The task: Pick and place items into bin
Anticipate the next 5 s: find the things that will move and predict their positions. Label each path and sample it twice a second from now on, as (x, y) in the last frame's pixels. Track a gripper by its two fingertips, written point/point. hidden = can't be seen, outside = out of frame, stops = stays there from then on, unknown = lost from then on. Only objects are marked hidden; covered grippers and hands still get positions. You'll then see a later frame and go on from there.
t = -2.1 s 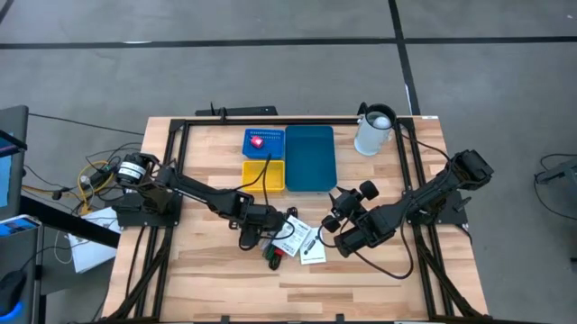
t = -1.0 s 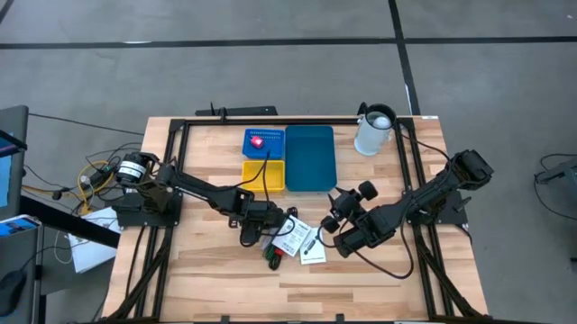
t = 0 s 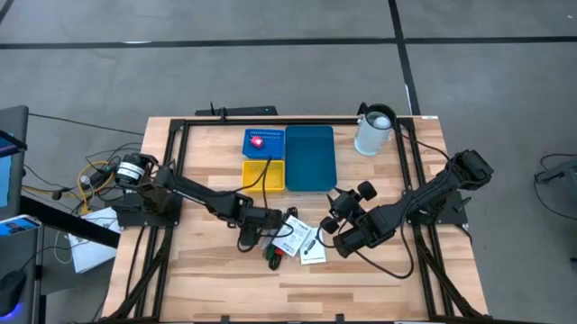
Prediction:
robot's left gripper: (267, 223)/(260, 223) (263, 219)/(255, 220) (264, 213)/(256, 214) (262, 192)/(254, 194) (259, 160)/(252, 165) (264, 134)/(258, 138) (268, 134)/(262, 139) (268, 131)/(261, 137) (248, 130)/(244, 138) (253, 167)/(253, 177) (243, 167)/(244, 178)
robot's right gripper: (328, 194)/(334, 188) (327, 194)/(334, 188) (327, 194)/(333, 188) (327, 194)/(333, 188) (327, 189)/(333, 183) (328, 184)/(334, 178) (328, 184)/(334, 178) (328, 185)/(334, 179) (325, 187)/(330, 181) (306, 209)/(310, 201) (306, 229)/(309, 218)

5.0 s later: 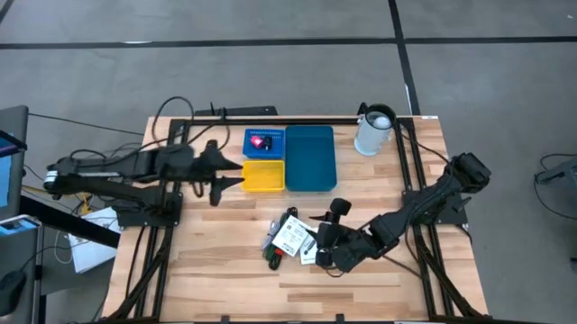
white booklet: (291, 235) (291, 235) (291, 235) (291, 235) (291, 235) (291, 235) (291, 235) (291, 235) (292, 235) (292, 230) (292, 222)
robot's left gripper: (243, 167)/(244, 178) (239, 183)/(239, 193) (239, 189)/(238, 200) stops
robot's right gripper: (306, 229)/(309, 218) (304, 243)/(305, 229) (287, 252)/(287, 242) (294, 265)/(294, 253) (301, 269)/(300, 255) (295, 267)/(292, 256) (291, 263)/(289, 252) (290, 255)/(288, 244) (291, 252)/(290, 241) (290, 249)/(289, 243) (284, 251)/(284, 248)

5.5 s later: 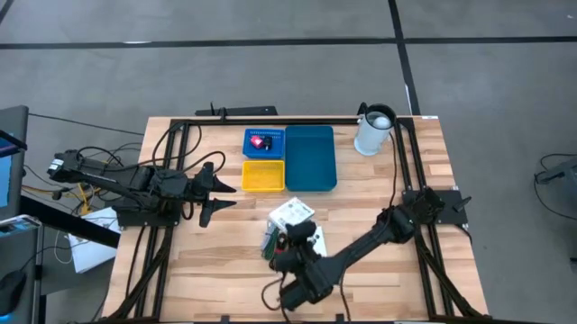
white booklet: (292, 215) (294, 179) hidden hidden hidden hidden hidden (303, 148) stops
robot's left gripper: (236, 191)/(237, 202) (236, 191)/(236, 202) (236, 191)/(236, 202) (236, 191)/(236, 202) (236, 191)/(236, 202) (236, 191)/(236, 202) (236, 191)/(236, 202) (236, 191)/(236, 202) (237, 191)/(237, 202) (244, 184)/(245, 195) (260, 191)/(263, 201)
robot's right gripper: (287, 226)/(287, 225) (289, 181)/(289, 178) (297, 157)/(297, 153) (300, 152)/(300, 148) (300, 150)/(302, 145) (301, 151)/(303, 142) (299, 157)/(301, 147) (296, 204)/(297, 193) (310, 227)/(309, 219) (324, 206)/(325, 201) (333, 204)/(337, 200)

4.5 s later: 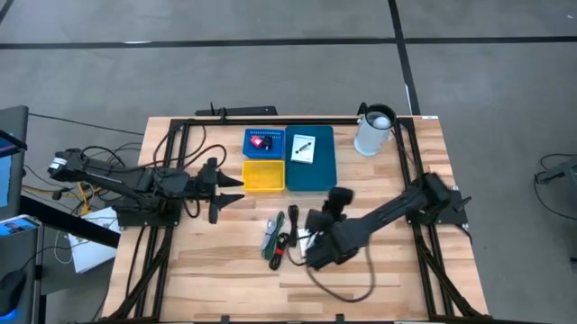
robot's left gripper: (244, 184)/(245, 195) (260, 191)/(263, 201) (263, 210)/(265, 219) (262, 222)/(266, 231) (262, 222)/(266, 230) (264, 232)/(268, 239) (271, 234)/(275, 241) stops
robot's right gripper: (324, 206)/(325, 201) (333, 204)/(337, 200) (325, 209)/(329, 205) (326, 211)/(330, 208) stops

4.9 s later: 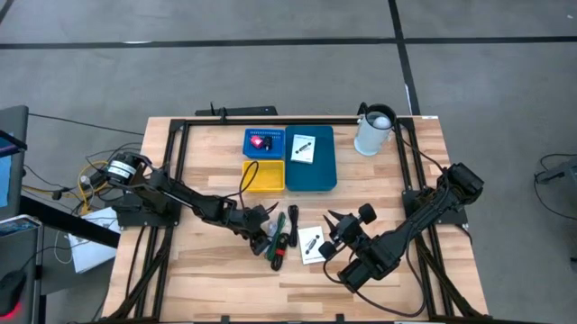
gray cable bundle: (270, 236) (274, 238) (274, 241) (261, 206) (259, 177) (259, 177) (265, 184) stops
robot's left gripper: (267, 235)/(271, 243) (270, 242)/(274, 250) (269, 246)/(269, 247) (262, 210)/(262, 211) (254, 182)/(254, 182) (255, 179)/(255, 181) (255, 172)/(256, 177) (266, 189)/(266, 197) (269, 225)/(266, 232) (277, 245)/(273, 251) (271, 256)/(267, 262)

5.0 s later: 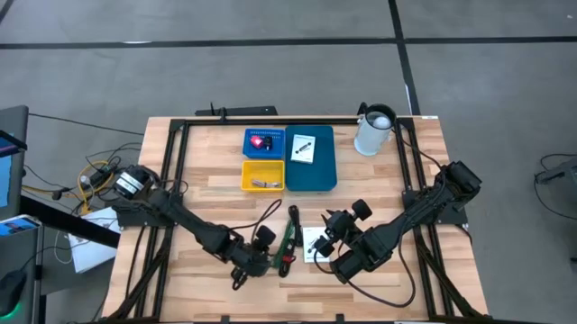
green cable bundle: (283, 244) (283, 244) (284, 244) (283, 244) (280, 245) (275, 245) (268, 235) (271, 228) (268, 235) stops
robot's left gripper: (271, 256)/(267, 262) (271, 260)/(267, 267) (273, 263)/(269, 269) (275, 262)/(271, 268) (275, 266)/(271, 272) (271, 268)/(271, 269) (269, 257)/(269, 257) (268, 239)/(268, 239) (263, 219)/(263, 219) (262, 229)/(262, 229) (257, 223)/(254, 230)

